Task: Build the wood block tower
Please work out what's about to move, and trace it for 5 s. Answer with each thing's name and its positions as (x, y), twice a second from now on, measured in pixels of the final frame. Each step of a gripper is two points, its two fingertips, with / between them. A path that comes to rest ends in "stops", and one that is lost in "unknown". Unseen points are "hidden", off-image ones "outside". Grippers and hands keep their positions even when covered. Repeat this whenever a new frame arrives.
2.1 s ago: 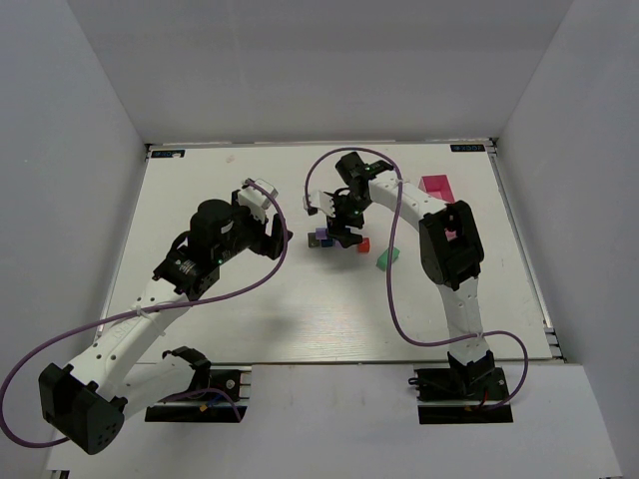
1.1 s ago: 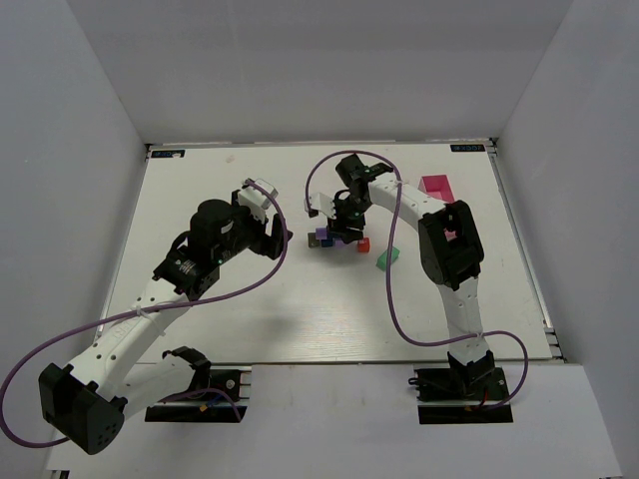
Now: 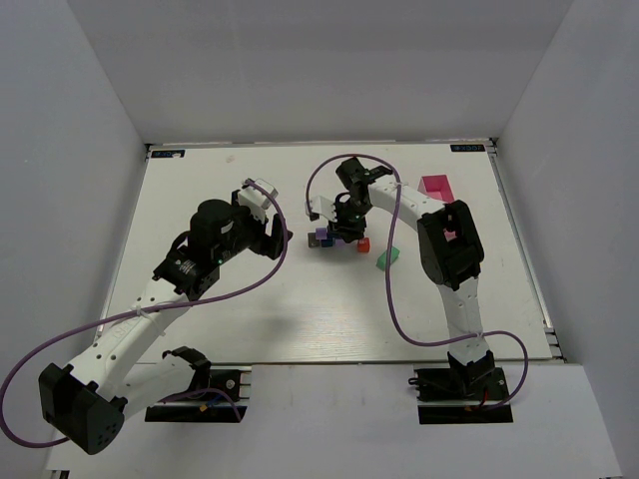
right gripper: (342, 238)/(341, 227) (342, 238)/(341, 227) (342, 238)/(341, 227) (342, 238)/(341, 227) (343, 239)/(342, 227) (343, 239)/(342, 227) (345, 244)/(344, 223) (350, 244)/(350, 216) (362, 230)/(368, 204) (377, 217)/(381, 207) (375, 246)/(378, 235)

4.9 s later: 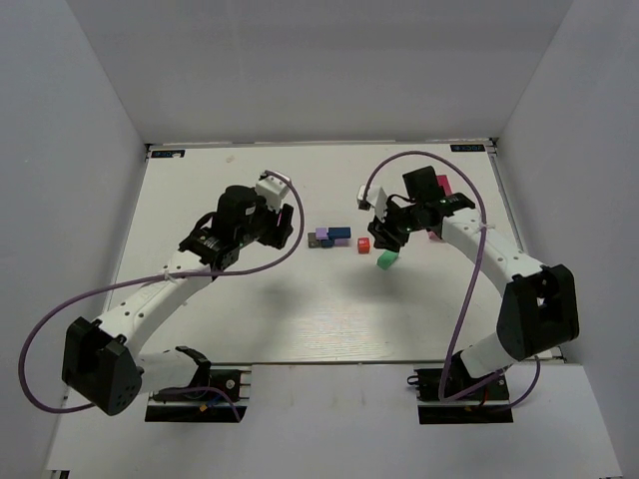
green rectangular block: (388, 257) (388, 257) (388, 257) (388, 257) (388, 257) (388, 257) hidden hidden hidden (379, 249) (334, 227)
right gripper: (375, 245)/(378, 235) (372, 248)/(375, 236) (370, 241)/(376, 221) (379, 245)/(384, 228) (385, 254)/(387, 235) (389, 265)/(383, 244) (389, 272)/(380, 250) (387, 271)/(379, 253) (386, 265)/(380, 254) (383, 255)/(378, 244) (337, 233)/(336, 221)

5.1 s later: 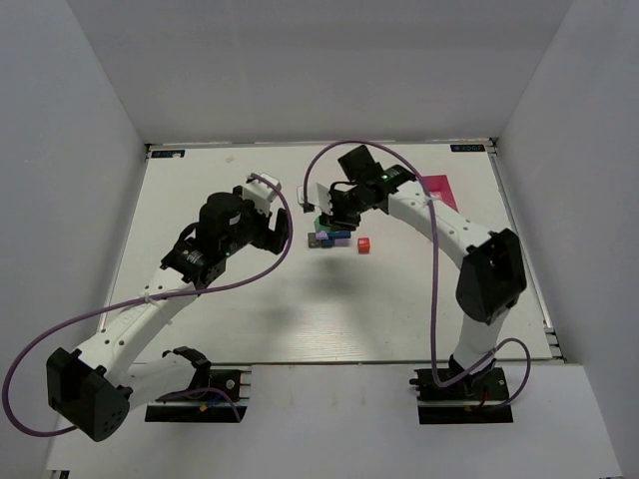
left gripper: (267, 221)/(292, 233) (252, 219)/(279, 227) (234, 218)/(263, 222) (224, 218)/(253, 219) (220, 219)/(249, 218) stops

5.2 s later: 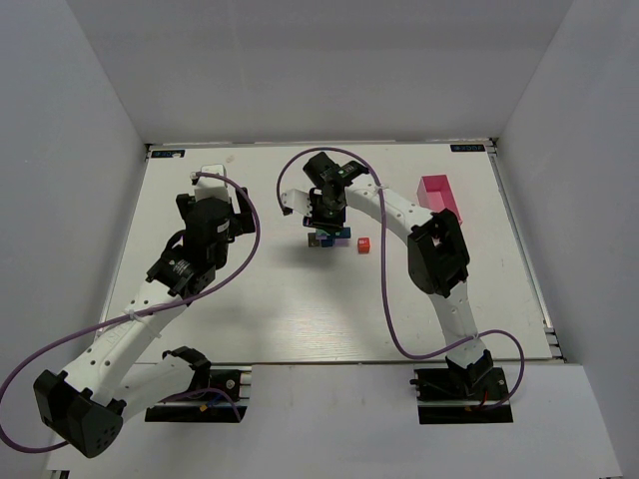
right gripper: (329, 235)/(327, 223) (329, 235)/(327, 223) (329, 235)/(327, 223) (328, 236)/(327, 222) (328, 243)/(327, 216) (329, 243)/(328, 213) (342, 240)/(344, 210) (359, 241)/(364, 216) (349, 242)/(352, 217) (340, 242)/(343, 217) (333, 243)/(336, 218)

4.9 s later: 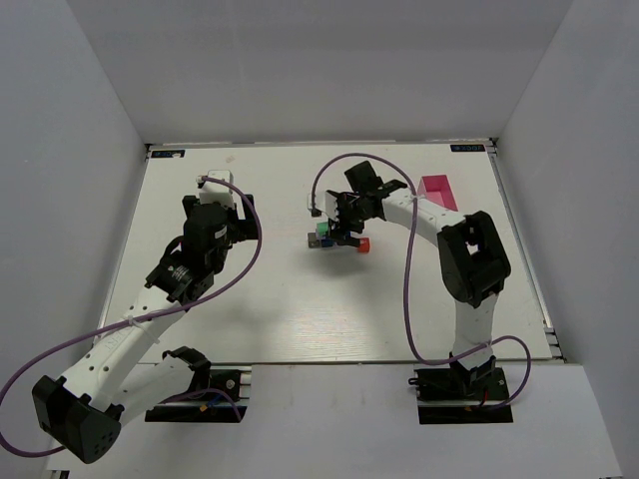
left gripper: (224, 222)/(253, 223) (224, 222)/(253, 223) (224, 222)/(253, 223) (226, 221)/(255, 223) (232, 221)/(260, 224) (245, 222)/(271, 228) (253, 226)/(279, 234) stops
right gripper: (333, 242)/(336, 218) (331, 244)/(334, 219) (331, 245)/(334, 220) (340, 239)/(344, 214) (358, 228)/(365, 203) (370, 224)/(380, 204) (370, 218)/(376, 208) (369, 238)/(372, 227) (367, 249)/(367, 232) (364, 251)/(363, 237) (365, 250)/(363, 239)

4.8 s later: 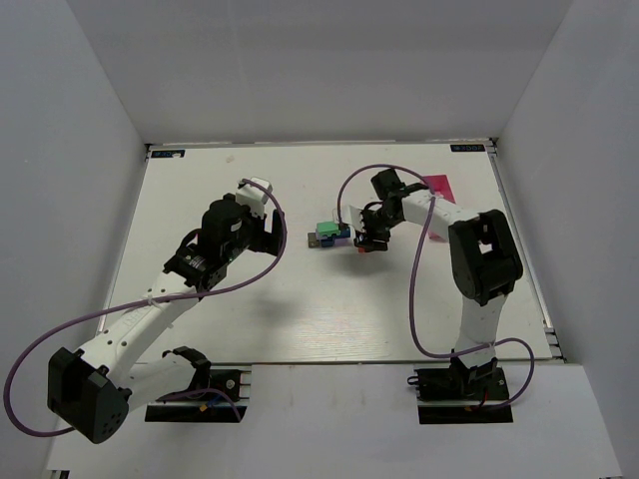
small red cube: (363, 245) (363, 245) (359, 230) (340, 221) (328, 222) (326, 225) (326, 226) (326, 226) (326, 226) hidden (326, 226)
right gripper: (364, 250)/(363, 238) (365, 250)/(363, 239) (361, 236)/(360, 225) (342, 226)/(341, 215) (330, 227)/(329, 216) (329, 230)/(327, 219) (329, 231)/(326, 220) (329, 231)/(326, 220) (329, 234)/(326, 217) (329, 240)/(328, 212) (343, 243)/(342, 213)

